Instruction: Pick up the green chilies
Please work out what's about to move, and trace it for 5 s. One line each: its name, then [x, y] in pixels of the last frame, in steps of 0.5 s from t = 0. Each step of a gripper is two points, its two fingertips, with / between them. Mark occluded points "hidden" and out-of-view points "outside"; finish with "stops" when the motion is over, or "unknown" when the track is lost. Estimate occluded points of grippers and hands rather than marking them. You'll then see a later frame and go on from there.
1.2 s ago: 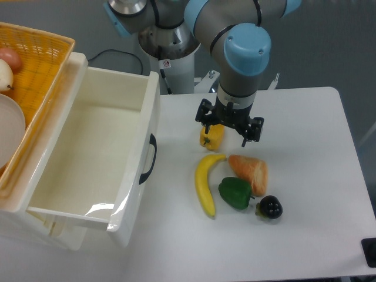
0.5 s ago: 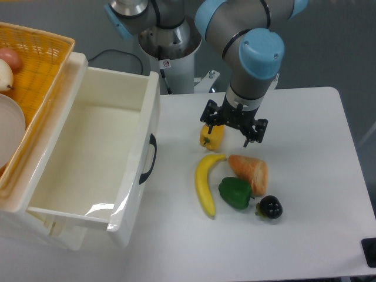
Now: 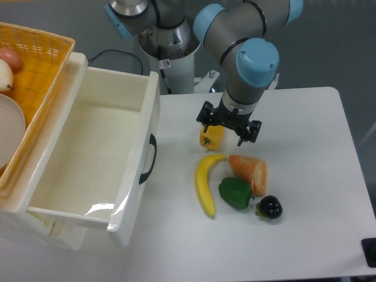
gripper: [237, 143]/[206, 130] [249, 143]/[218, 135] [262, 154]/[232, 159] [256, 165]/[229, 174] [253, 171]/[227, 182] [247, 177]/[222, 189] [250, 181]/[225, 193] [252, 183]/[227, 195] [251, 183]/[227, 195] [250, 186]/[228, 197] [246, 189]/[231, 196]

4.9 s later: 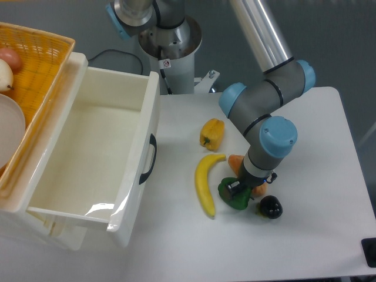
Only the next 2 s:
green bell pepper: [235, 193] [241, 192] [244, 184] [242, 174] [242, 167]
gripper: [246, 188]/[230, 197] [252, 189]/[238, 197] [257, 178]/[241, 184] [249, 172]/[231, 171] [250, 163]/[234, 156]

